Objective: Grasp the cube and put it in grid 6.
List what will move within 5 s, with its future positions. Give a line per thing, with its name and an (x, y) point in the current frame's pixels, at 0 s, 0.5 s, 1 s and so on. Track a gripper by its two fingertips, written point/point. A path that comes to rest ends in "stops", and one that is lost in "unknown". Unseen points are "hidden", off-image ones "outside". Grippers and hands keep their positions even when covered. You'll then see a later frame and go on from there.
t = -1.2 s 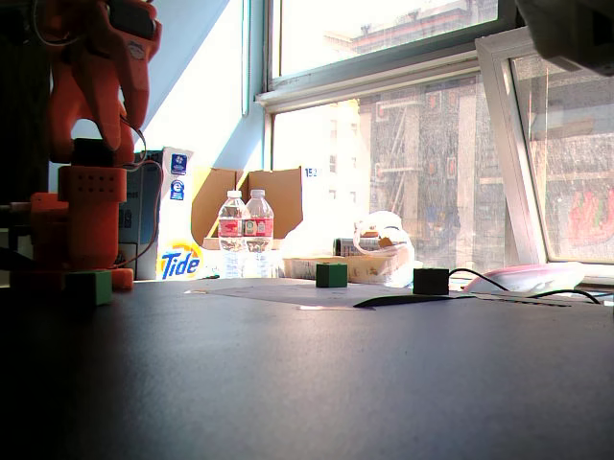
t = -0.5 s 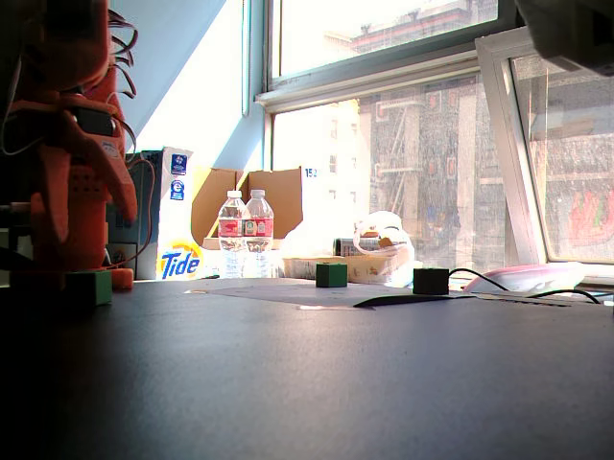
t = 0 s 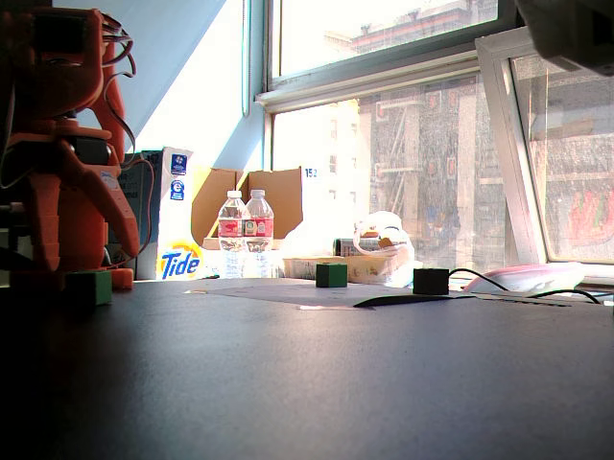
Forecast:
green cube: (88, 287) (88, 287) (77, 288) (61, 288) (81, 261) (182, 237) (301, 258) (330, 252) (305, 262) (273, 259) (268, 265)
orange gripper: (52, 271)/(133, 258) (50, 280)/(134, 266) (49, 281)/(113, 274) (48, 281)/(83, 285) (67, 253)/(101, 256) (165, 230)/(200, 229) (283, 256)/(318, 251) (314, 255)/(344, 247) (287, 258)/(322, 256) (258, 250)/(291, 255) (257, 258)/(285, 264)

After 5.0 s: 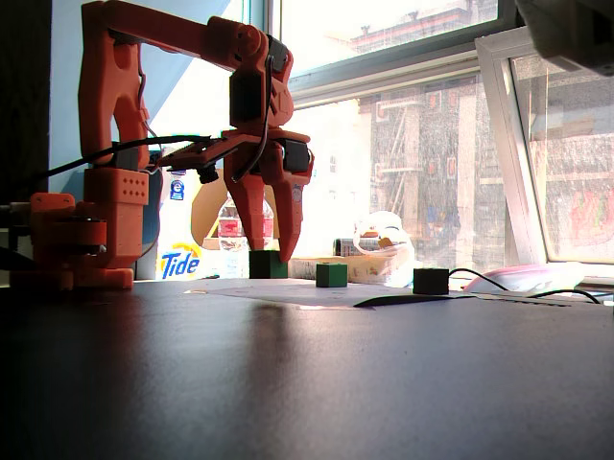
green cube: (268, 265) (264, 284) stops
orange gripper: (257, 258)/(285, 264) (252, 274)/(279, 280) (249, 267)/(323, 249) (208, 218)/(236, 208) (124, 260)/(132, 262) (121, 230)/(127, 233) (125, 216)/(132, 218) (122, 258)/(129, 260) stops

